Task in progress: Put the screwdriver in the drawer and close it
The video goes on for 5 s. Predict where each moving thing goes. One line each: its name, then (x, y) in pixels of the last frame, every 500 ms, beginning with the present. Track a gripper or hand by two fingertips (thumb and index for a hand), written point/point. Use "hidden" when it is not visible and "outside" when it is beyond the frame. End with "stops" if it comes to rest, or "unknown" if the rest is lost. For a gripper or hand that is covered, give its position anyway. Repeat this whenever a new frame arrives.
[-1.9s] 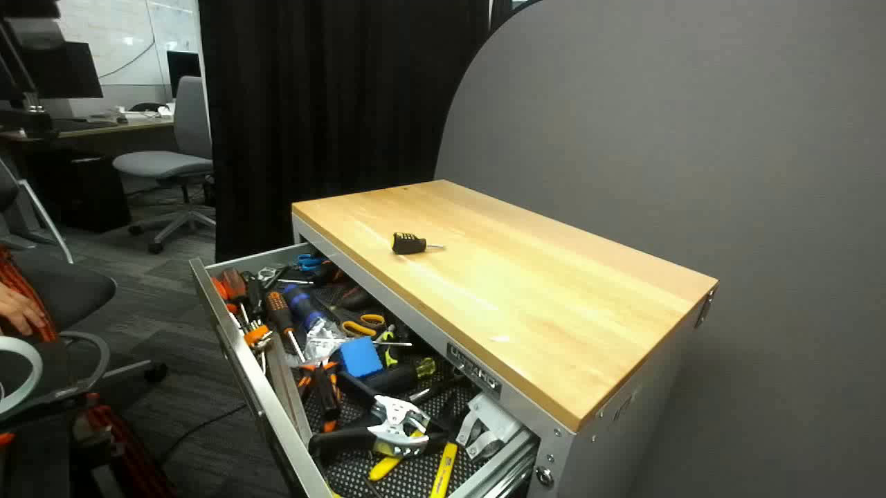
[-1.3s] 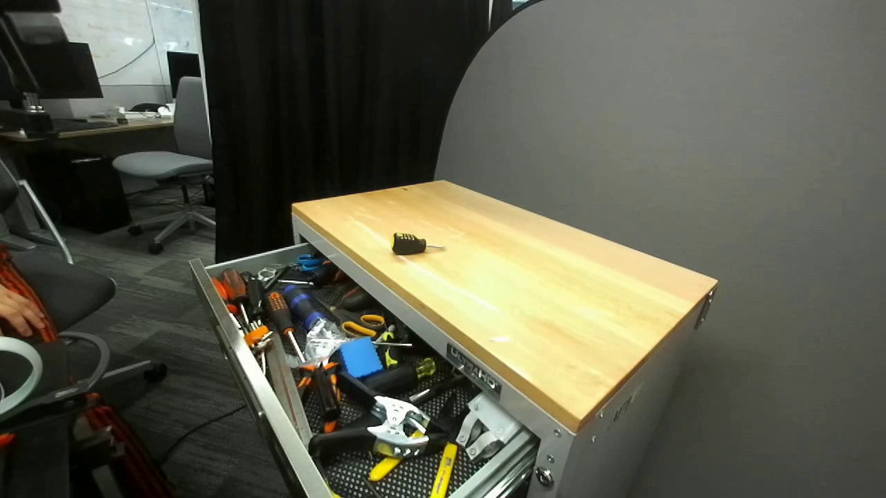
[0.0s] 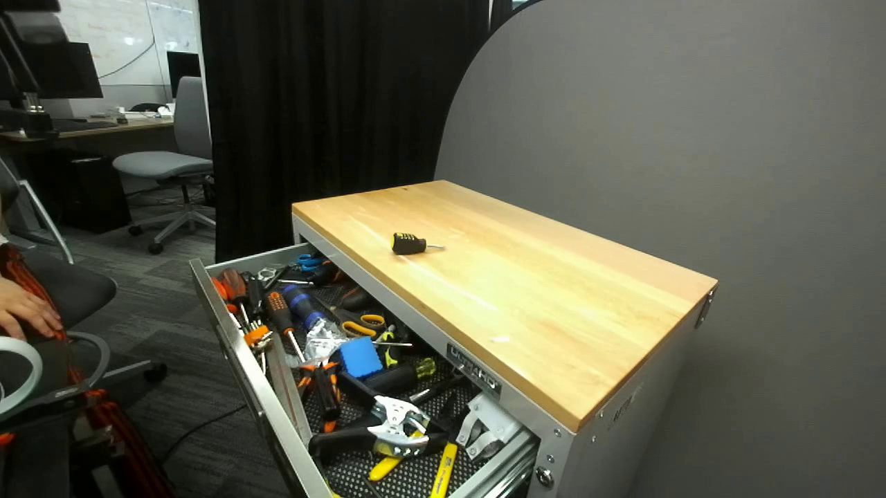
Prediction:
gripper: (68, 87)/(45, 87) (78, 90)/(62, 91) (180, 114)/(161, 125) (284, 134)/(263, 142) (335, 188)/(317, 182) (367, 199)/(351, 192) (384, 205)/(373, 199) (390, 206)/(381, 201) (396, 227)/(389, 220) (413, 241)/(408, 232) (413, 250)/(411, 245)

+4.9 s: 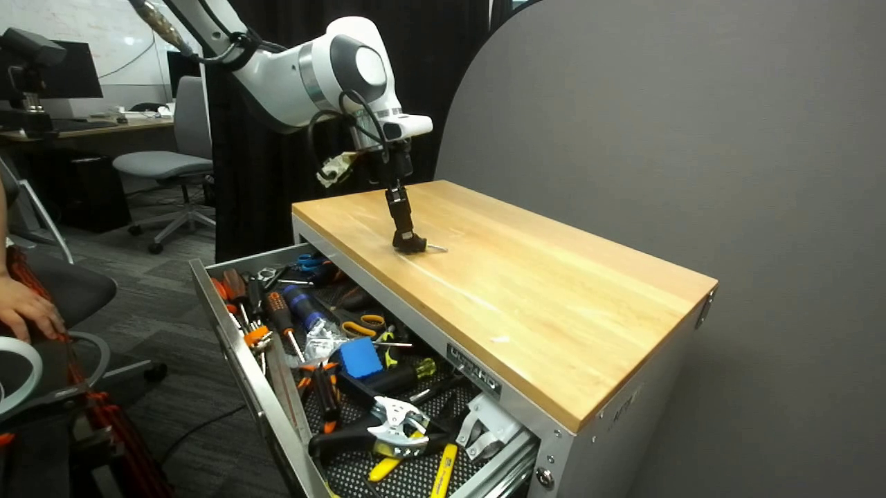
stubby black and yellow screwdriver: (414, 243) (404, 246) (366, 254) (332, 269) (307, 339) stops
human hand: (26, 342)/(55, 338) (21, 340)/(49, 338) (20, 340)/(49, 337) (22, 340)/(51, 336) (22, 340)/(51, 338) (17, 340)/(47, 338) (15, 339)/(46, 338) (9, 338)/(43, 340) stops
gripper: (413, 250)/(411, 245) (405, 253)/(402, 248) (366, 261)/(359, 257) (332, 276)/(325, 272) (331, 271)/(314, 262) (313, 295)/(292, 282) (248, 345)/(222, 328) (223, 391)/(194, 362) (209, 403)/(179, 369) (211, 408)/(195, 384) (208, 409)/(207, 406)

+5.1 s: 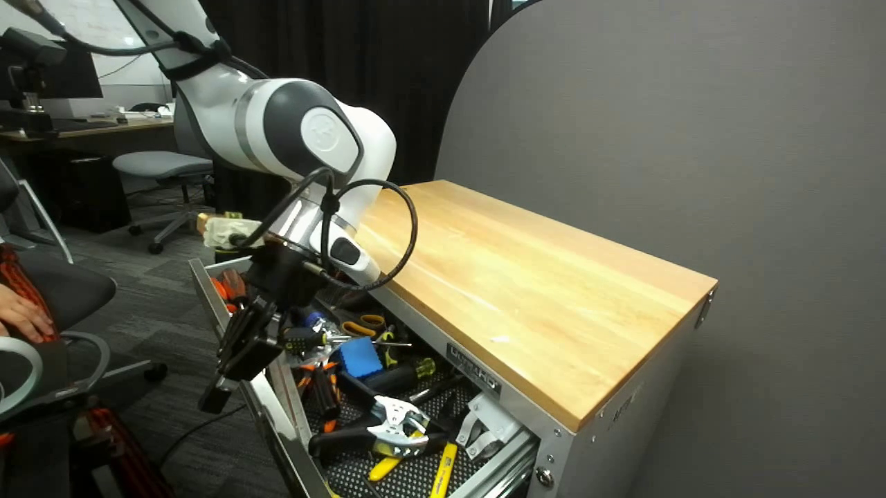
metal tool drawer: (352, 379) (352, 379) (361, 376) (374, 373) (386, 371) (398, 367) (407, 360) stops
gripper: (210, 411)/(210, 411) (238, 412)/(238, 412) (252, 409)/(252, 409) (289, 391)/(289, 391) (329, 370)/(329, 369) (349, 361)/(349, 361) (372, 345)/(373, 345) (374, 347)/(374, 346) (380, 344)/(377, 332) (379, 322)/(355, 296) (377, 245)/(339, 225)

